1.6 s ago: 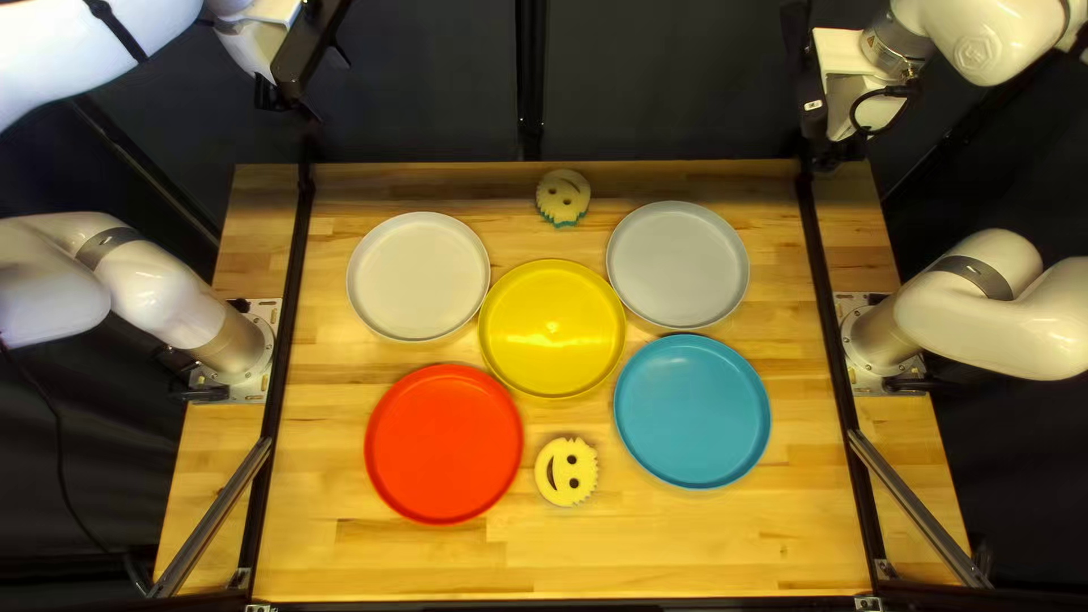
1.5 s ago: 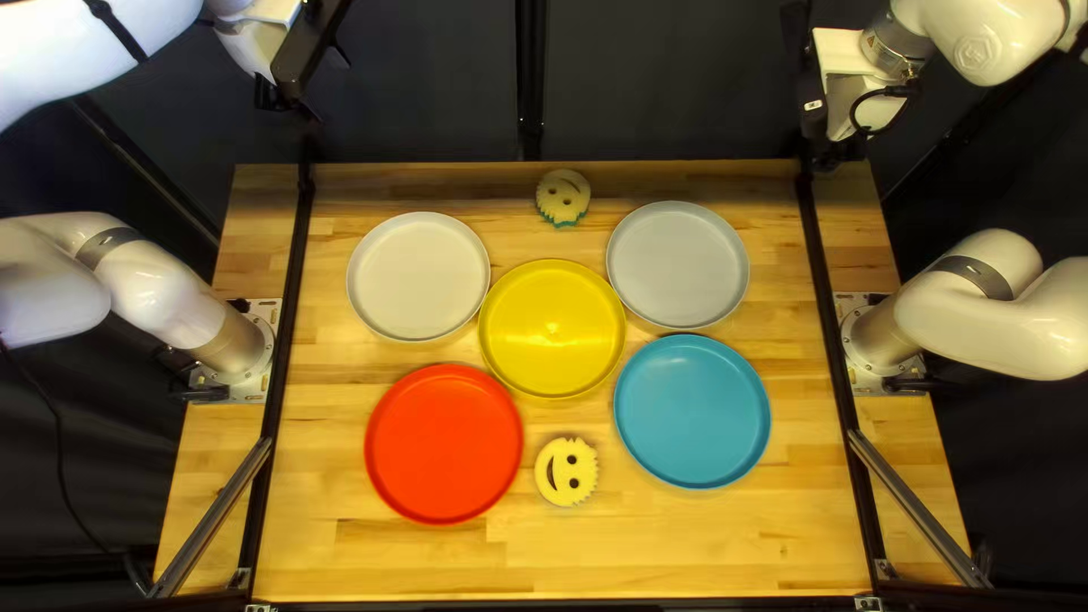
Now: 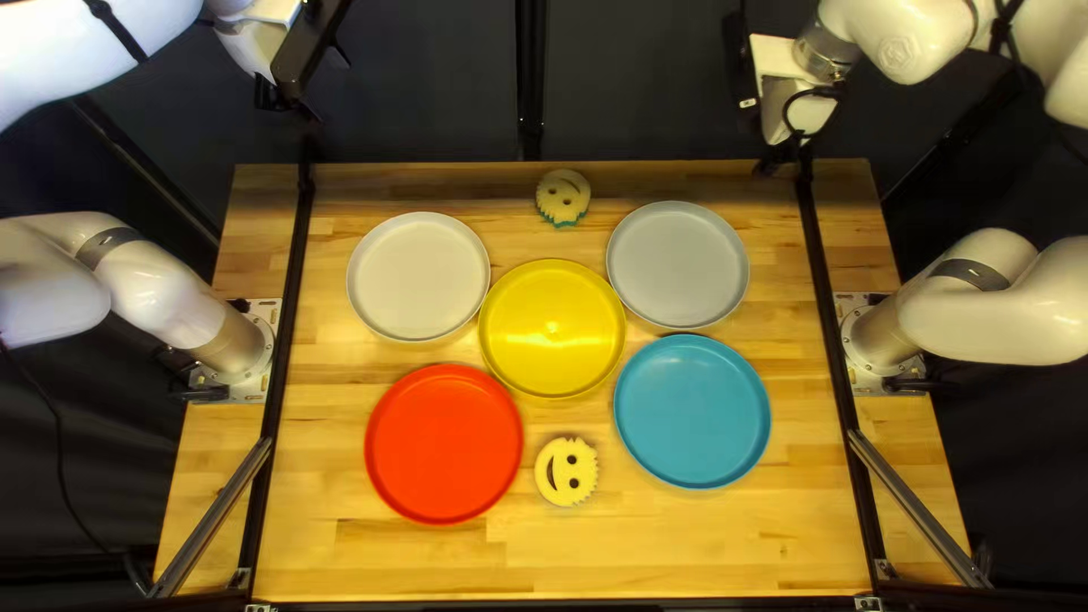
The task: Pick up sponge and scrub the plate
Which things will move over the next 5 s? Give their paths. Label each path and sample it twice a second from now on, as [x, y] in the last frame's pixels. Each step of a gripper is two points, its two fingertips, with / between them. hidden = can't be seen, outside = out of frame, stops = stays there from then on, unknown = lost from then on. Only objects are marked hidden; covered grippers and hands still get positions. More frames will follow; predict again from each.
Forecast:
yellow and teal smiley sponge: [563, 199] [563, 199] [563, 199] [563, 199] [563, 199] [563, 199] [563, 199] [564, 200] [570, 207] [576, 214] [607, 221]
robot's right gripper: [764, 172]/[755, 124] [740, 166]/[737, 122] [689, 173]/[688, 131] [647, 177]/[650, 138] [610, 187]/[612, 149] [588, 190]/[590, 155] [582, 187]/[582, 156] [578, 175]/[578, 174] [579, 175]/[579, 175] [583, 187]/[583, 187] [612, 199]/[612, 199]

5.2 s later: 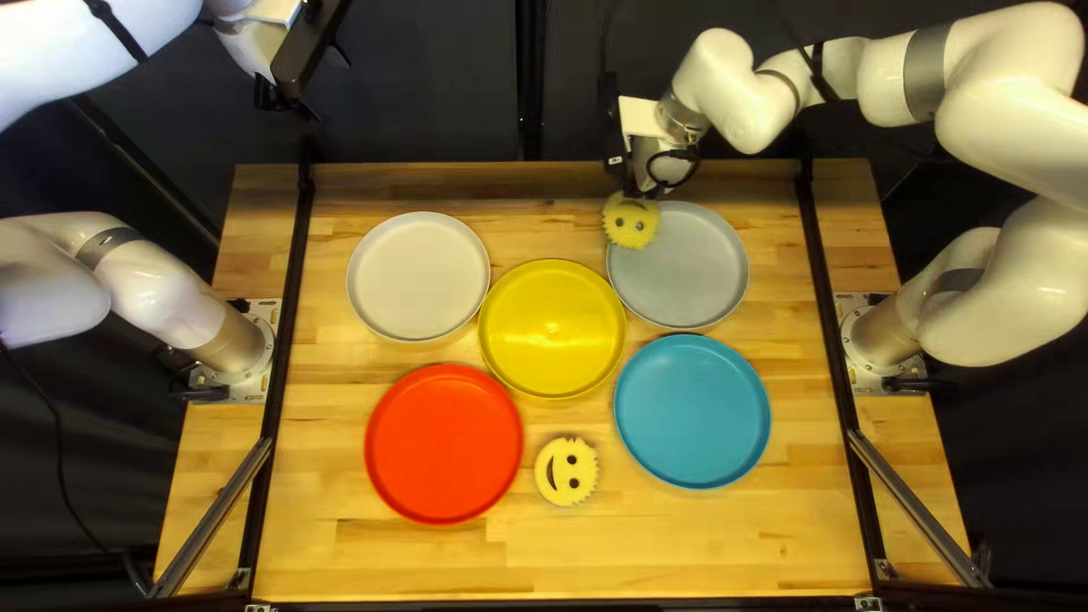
yellow and teal smiley sponge: [631, 219] [642, 238] [641, 238] [641, 238] [648, 238] [652, 241] [659, 256] [662, 270] [658, 256] [665, 268] [671, 255]
robot's right gripper: [636, 191]/[636, 191] [647, 212]/[647, 212] [651, 238]/[651, 238] [644, 205]/[644, 205] [654, 211]/[654, 211] [654, 211]/[654, 211] [666, 229]/[666, 229] [660, 237]/[660, 237] [656, 216]/[656, 216] [669, 247]/[669, 247] [672, 223]/[672, 223]

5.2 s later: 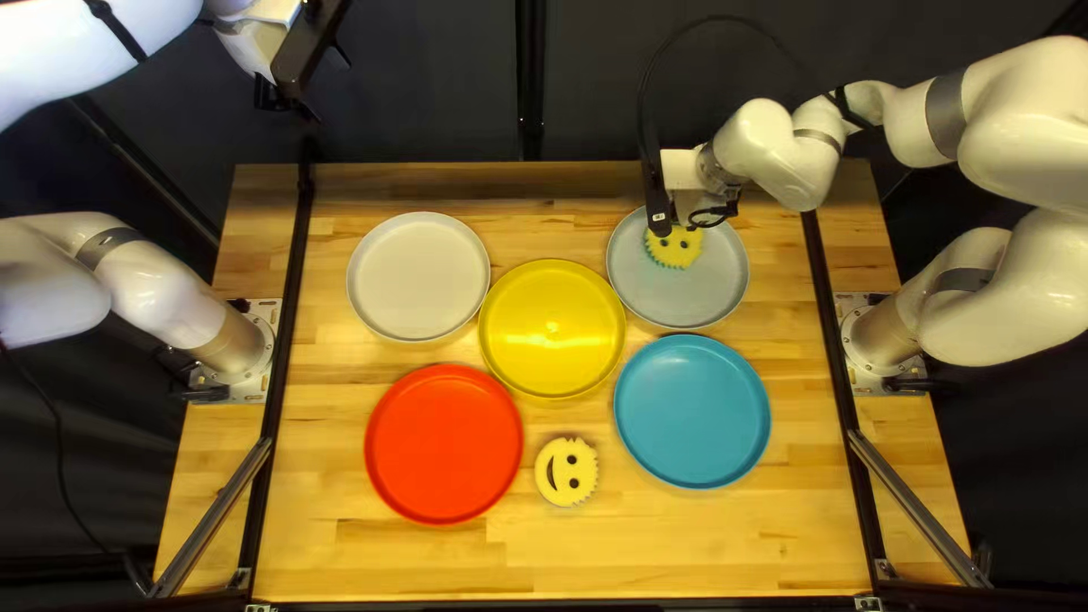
yellow and teal smiley sponge: [673, 241] [691, 266] [697, 257] [697, 244] [705, 267] [688, 243] [680, 233] [693, 259] [693, 263] [671, 246] [662, 261]
robot's right gripper: [676, 213]/[676, 213] [693, 239]/[693, 239] [697, 230]/[697, 230] [698, 217]/[698, 217] [704, 243]/[704, 243] [687, 216]/[687, 216] [680, 206]/[680, 206] [694, 237]/[694, 237] [692, 230]/[692, 230] [669, 213]/[669, 213] [663, 236]/[663, 236]

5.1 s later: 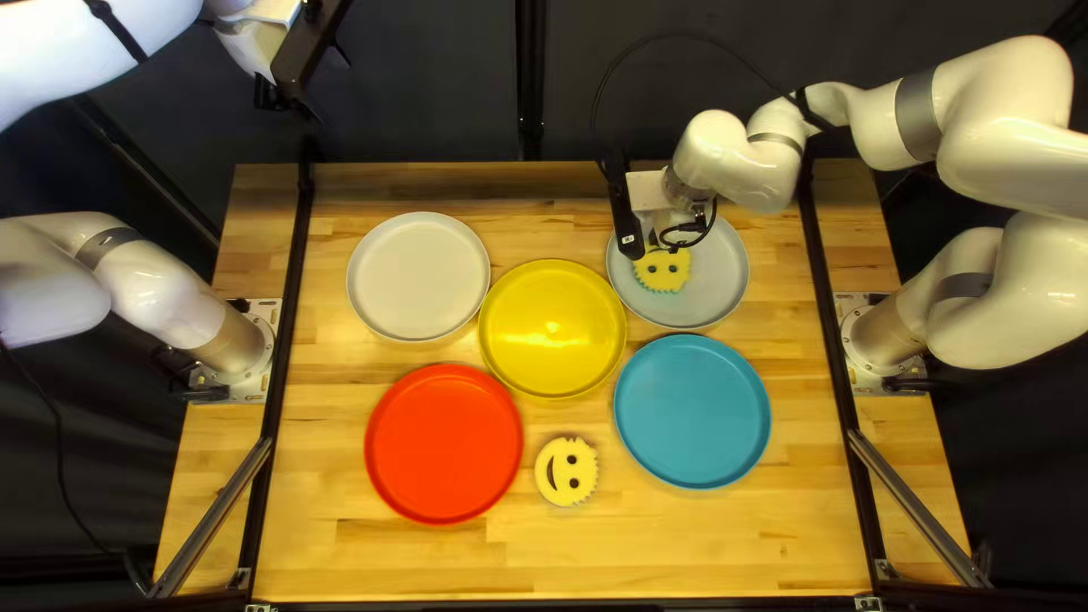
yellow and teal smiley sponge: [661, 265] [654, 250] [655, 254] [660, 252] [668, 247] [679, 267] [685, 255] [692, 247] [700, 262] [690, 246] [688, 246]
robot's right gripper: [661, 237]/[661, 237] [656, 211]/[656, 211] [654, 236]/[654, 236] [663, 220]/[663, 220] [670, 216]/[670, 216] [678, 248]/[678, 248] [682, 218]/[682, 218] [694, 220]/[694, 220] [704, 240]/[704, 240] [685, 212]/[685, 212] [688, 223]/[688, 223]

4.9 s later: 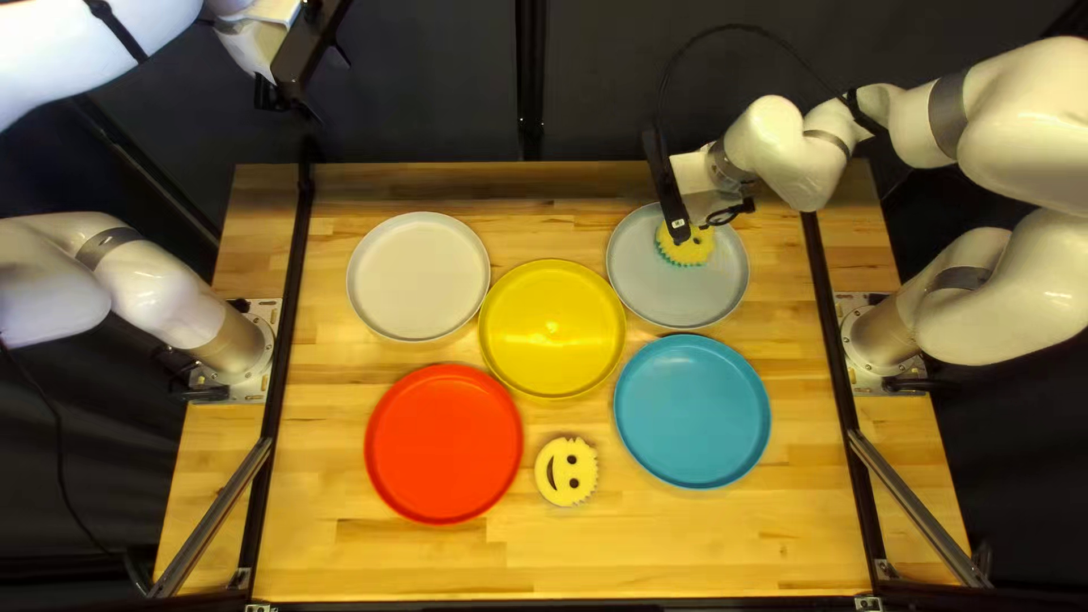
yellow and teal smiley sponge: [683, 240] [705, 267] [700, 247] [700, 249] [698, 264] [673, 251] [665, 243] [661, 245] [655, 242] [655, 255] [655, 263]
robot's right gripper: [683, 213]/[683, 213] [701, 242]/[701, 242] [698, 220]/[698, 220] [694, 217]/[694, 217] [701, 247]/[701, 247] [670, 229]/[670, 229] [666, 209]/[666, 209] [654, 234]/[654, 234] [652, 220]/[652, 220] [653, 222]/[653, 222] [650, 241]/[650, 241]

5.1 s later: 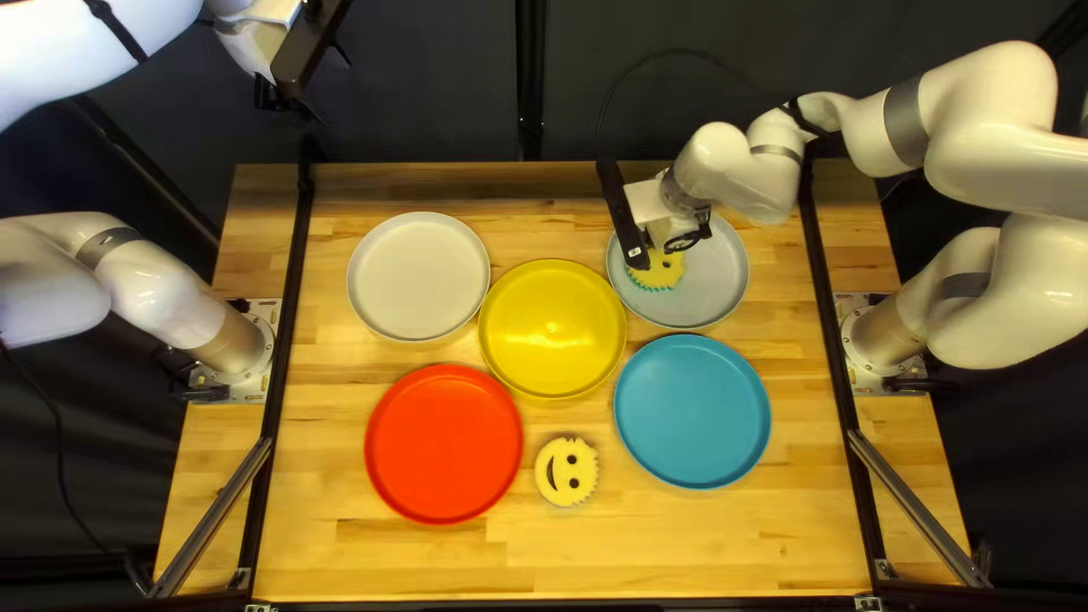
yellow and teal smiley sponge: [655, 264] [658, 260] [662, 257] [666, 253] [673, 228] [691, 259] [687, 244] [686, 246] [689, 265] [691, 290] [694, 315]
robot's right gripper: [651, 236]/[651, 236] [660, 204]/[660, 204] [663, 235]/[663, 235] [664, 230]/[664, 230] [673, 198]/[673, 198] [688, 232]/[688, 232] [693, 227]/[693, 227] [679, 206]/[679, 206] [686, 238]/[686, 238] [687, 238]/[687, 238] [689, 272]/[689, 272]

